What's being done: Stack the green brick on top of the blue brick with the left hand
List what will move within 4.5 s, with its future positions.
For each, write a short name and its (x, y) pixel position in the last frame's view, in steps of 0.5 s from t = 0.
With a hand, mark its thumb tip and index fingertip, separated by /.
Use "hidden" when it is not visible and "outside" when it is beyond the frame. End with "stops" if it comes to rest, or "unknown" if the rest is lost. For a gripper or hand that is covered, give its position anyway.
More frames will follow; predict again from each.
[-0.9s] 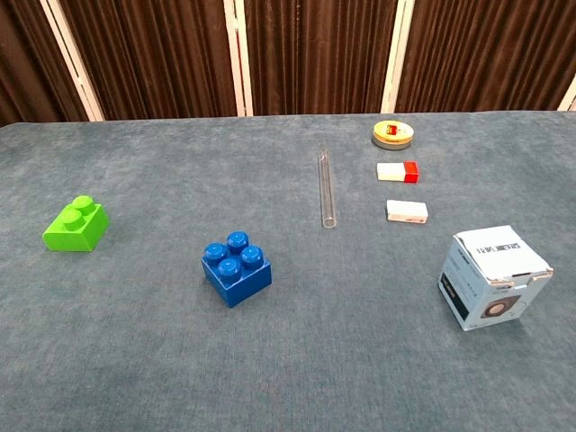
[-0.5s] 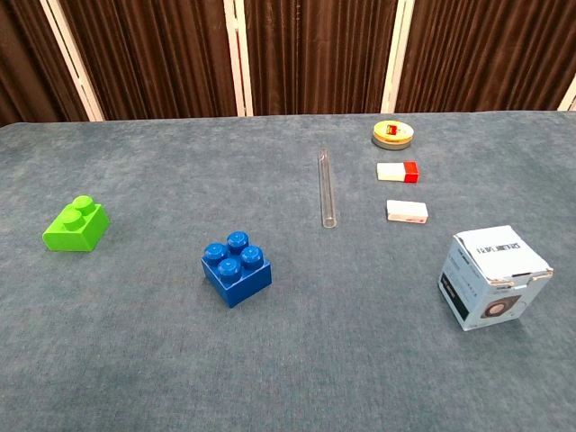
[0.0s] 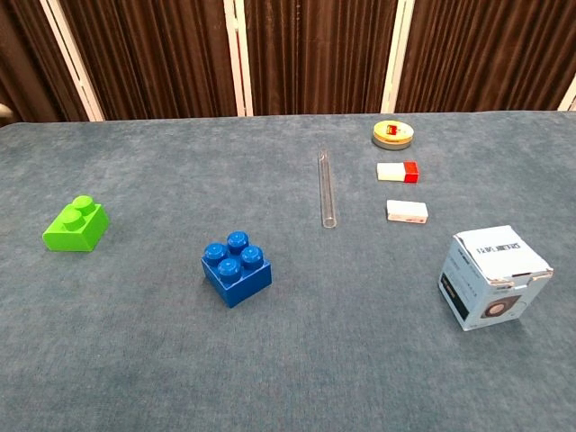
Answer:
green brick: (76, 226) (76, 226) (82, 221) (107, 199) (160, 190) (213, 221) (229, 243) (237, 250) stops
left robot hand: outside (46, 226)/(88, 157) (66, 237)/(103, 183) (98, 219)/(131, 171) (149, 214)/(189, 170) (193, 246)/(248, 209) (210, 266)/(264, 230) (220, 274)/(270, 239) (222, 268)/(300, 212) (179, 206)/(261, 123)

